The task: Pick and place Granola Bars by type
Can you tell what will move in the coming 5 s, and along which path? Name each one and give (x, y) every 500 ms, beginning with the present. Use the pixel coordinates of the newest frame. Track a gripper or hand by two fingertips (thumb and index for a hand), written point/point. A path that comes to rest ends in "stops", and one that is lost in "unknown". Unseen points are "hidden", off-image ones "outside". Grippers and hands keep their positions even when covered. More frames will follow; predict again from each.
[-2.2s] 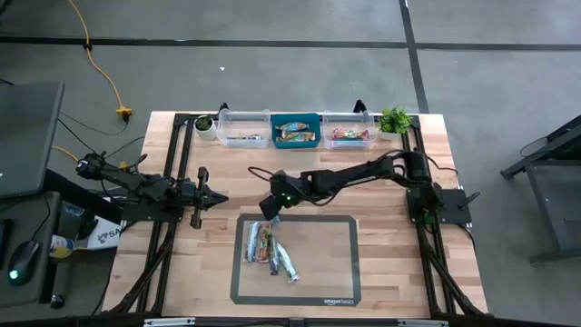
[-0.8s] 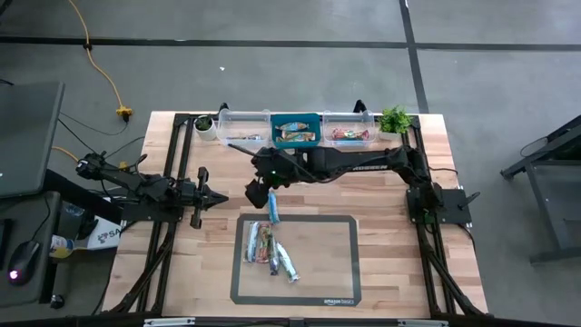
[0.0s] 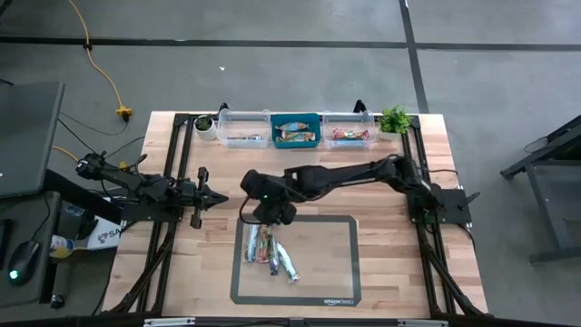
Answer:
blue granola bar: hidden hidden hidden (273, 207) (273, 207) (273, 207) (271, 208) (267, 209) (263, 211) (256, 213) (237, 208)
robot's right gripper: (260, 208)/(248, 198) (278, 206)/(266, 199) (279, 215)/(265, 211) (276, 209)/(263, 204) (277, 209)/(264, 205) (276, 210)/(263, 206) (273, 207)/(268, 204) (271, 207)/(266, 205) (266, 208)/(263, 204) (264, 218)/(262, 215) (249, 244)/(248, 240)

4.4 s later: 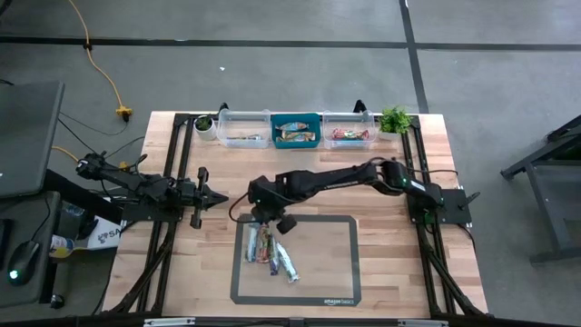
blue granola bar: (260, 214) (241, 209) (222, 203) (222, 166) (255, 106) hidden (296, 96) (297, 111) (299, 126) (299, 129) (302, 134)
human hand: outside outside outside outside outside (323, 324)/(327, 311) (328, 310)/(330, 295) stops
robot's right gripper: (264, 214)/(262, 211) (255, 240)/(253, 236) (222, 241)/(221, 236) (219, 172)/(221, 168) (260, 110)/(263, 108) (292, 104)/(294, 101) (298, 99)/(299, 96) (297, 114)/(297, 110) (303, 128)/(303, 125) stops

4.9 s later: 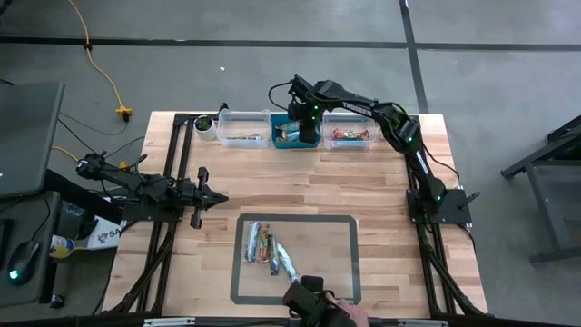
robot's right gripper: (302, 132)/(302, 125) (289, 136)/(291, 127) (274, 175)/(276, 170) (278, 242)/(281, 233) (283, 267)/(291, 258) (282, 267)/(292, 259) (284, 275)/(293, 266) (282, 269)/(293, 259) (282, 267)/(292, 256) (282, 268)/(292, 258) (282, 268)/(289, 260)

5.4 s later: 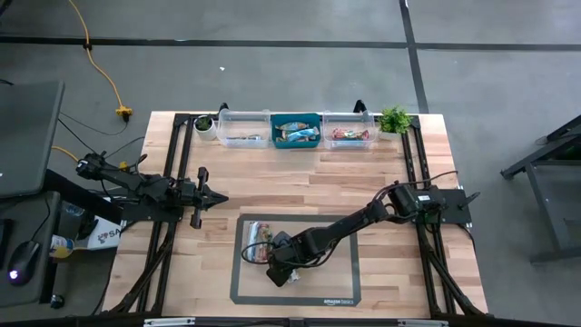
silver granola bar: (287, 263) (287, 263) (288, 264) (276, 256) (256, 245) (238, 235) (254, 203) (268, 156) (279, 106) (299, 79) (302, 93)
robot's right gripper: (282, 268)/(288, 262) (284, 268)/(288, 265) (286, 271)/(288, 268) (280, 267)/(282, 265) (254, 252)/(256, 248) (235, 243)/(236, 238) (251, 214)/(251, 208) (263, 166)/(265, 161) (270, 109)/(273, 105) (299, 86)/(301, 83) (300, 100)/(301, 96)

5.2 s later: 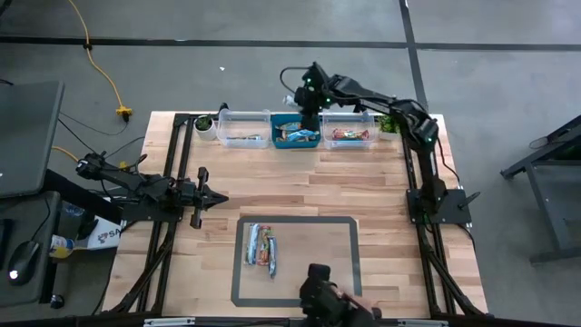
silver granola bar: (300, 104) (294, 128) (292, 128) (291, 129) (292, 129) hidden hidden (292, 129) stops
human hand: (334, 302)/(332, 287) (323, 306)/(320, 292) (320, 305)/(317, 290) (320, 304)/(317, 289) (322, 309)/(321, 293) outside outside outside outside outside outside
robot's right gripper: (300, 111)/(301, 108) (302, 128)/(301, 125) (296, 125)/(295, 122) (297, 127)/(296, 122) (298, 124)/(297, 114) (280, 136)/(282, 126) (268, 201)/(269, 193) (277, 261)/(277, 250) (269, 276)/(269, 269) (269, 243)/(273, 238) (263, 240)/(273, 232)

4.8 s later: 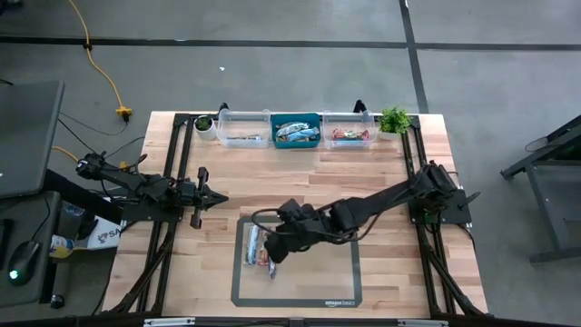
red and green granola bar: (263, 246) (263, 246) (263, 246) (263, 246) (263, 246) (263, 246) (263, 246) (263, 246) (263, 248) (260, 250) (243, 255)
robot's right gripper: (269, 236)/(276, 229) (251, 242)/(263, 235) (258, 232)/(270, 226) (262, 231)/(273, 224) (262, 235)/(274, 228) (259, 237)/(270, 231) (258, 241)/(268, 235) (261, 240)/(266, 238) (261, 242)/(265, 239) (256, 243)/(259, 241) (233, 250)/(234, 247)

